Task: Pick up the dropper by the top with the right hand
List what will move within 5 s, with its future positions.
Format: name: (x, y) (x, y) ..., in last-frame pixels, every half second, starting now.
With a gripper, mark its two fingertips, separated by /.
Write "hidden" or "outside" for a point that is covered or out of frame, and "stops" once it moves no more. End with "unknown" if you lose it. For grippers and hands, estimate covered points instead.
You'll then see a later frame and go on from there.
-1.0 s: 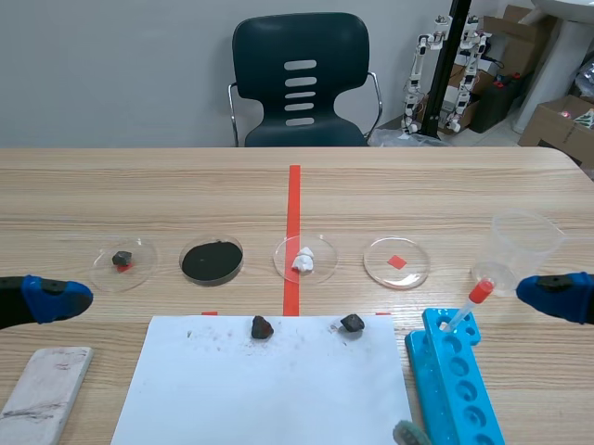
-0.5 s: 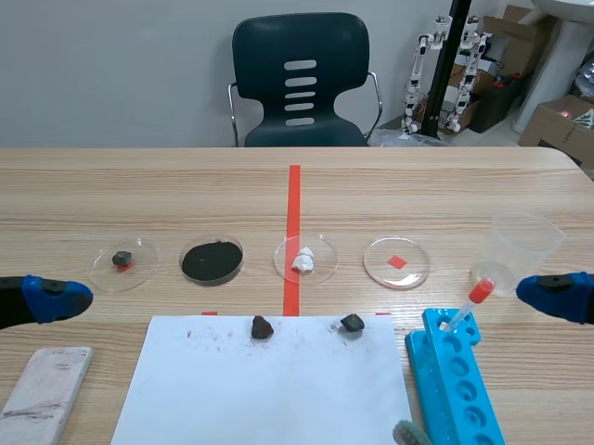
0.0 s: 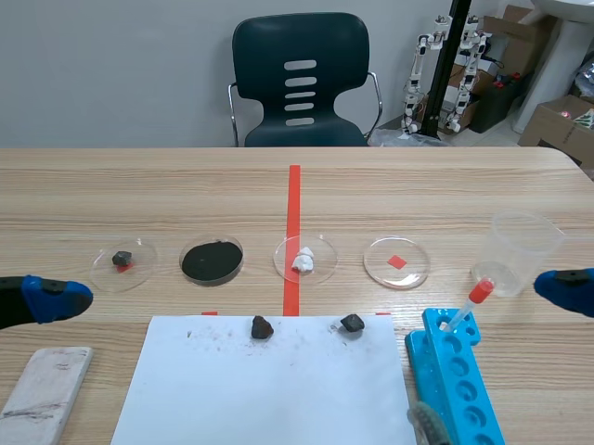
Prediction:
clear dropper with red bulb: (465, 310) (465, 310) (465, 310) (465, 310) (465, 310) (465, 310) (465, 310) (467, 307) (468, 306) (469, 305) (467, 298)
right gripper: (536, 284)/(415, 408) (584, 290)/(486, 379) (587, 272)/(490, 341) (559, 235)/(466, 299) (523, 250)/(439, 311) (511, 253)/(440, 306) (503, 259)/(450, 299) (492, 266)/(462, 290) (486, 270)/(469, 286) (482, 273)/(473, 282) (478, 267)/(472, 274)

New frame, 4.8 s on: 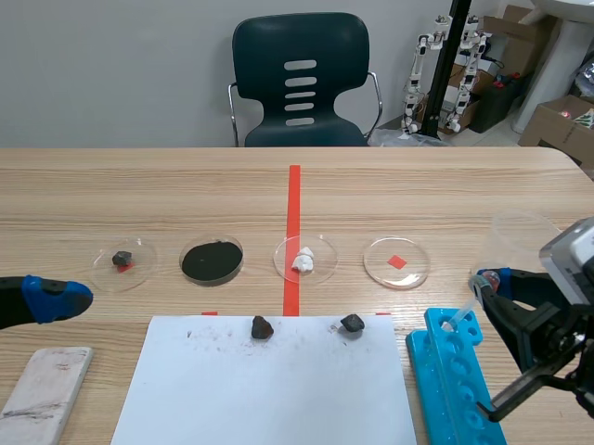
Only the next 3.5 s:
clear dropper with red bulb: (469, 304) (464, 288) (466, 282) (469, 274) (471, 268) stops
right gripper: (480, 274)/(475, 281) (474, 255)/(468, 264) (477, 248)/(469, 258) (480, 239)/(471, 249) (482, 231)/(472, 242) stops

